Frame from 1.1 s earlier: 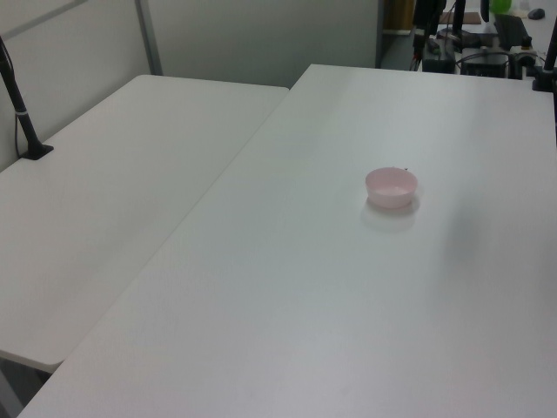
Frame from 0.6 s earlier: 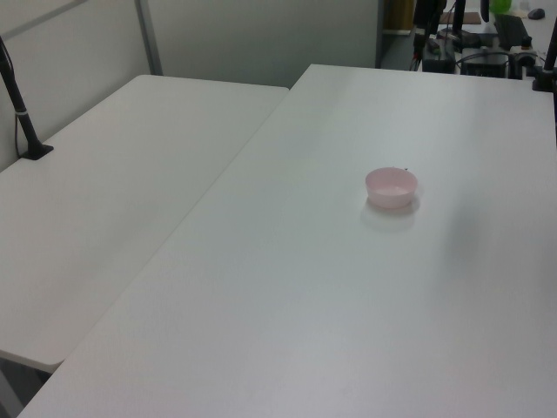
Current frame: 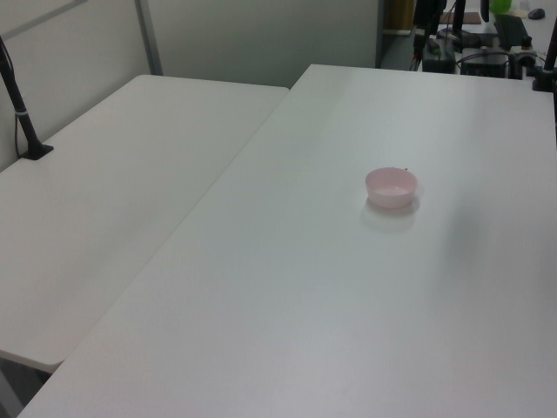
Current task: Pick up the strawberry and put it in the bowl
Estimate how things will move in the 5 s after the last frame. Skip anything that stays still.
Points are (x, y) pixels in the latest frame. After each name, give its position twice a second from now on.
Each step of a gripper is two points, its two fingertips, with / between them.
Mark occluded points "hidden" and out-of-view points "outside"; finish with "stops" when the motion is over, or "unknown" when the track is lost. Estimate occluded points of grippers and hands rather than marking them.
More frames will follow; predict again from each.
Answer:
red strawberry: hidden hidden hidden hidden hidden hidden (393, 174) (393, 173) (388, 163) (380, 153) (384, 168)
gripper: (431, 35)/(419, 48) (434, 45)/(420, 57) (426, 86)/(411, 98) (415, 126)/(407, 132) (408, 146)/(390, 156) (404, 155)/(386, 167) (404, 165)/(386, 178) (401, 173)/(389, 182) (395, 165)/(386, 171) (385, 153)/(378, 159) (389, 171)/(382, 179)

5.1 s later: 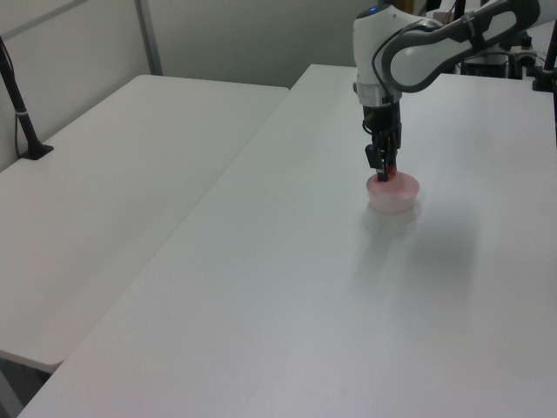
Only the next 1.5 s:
red strawberry: (386, 172) (394, 187) (387, 189) (387, 189)
gripper: (391, 172)/(383, 181) (397, 166)/(384, 182) (404, 115)/(388, 132) (428, 64)/(412, 79)

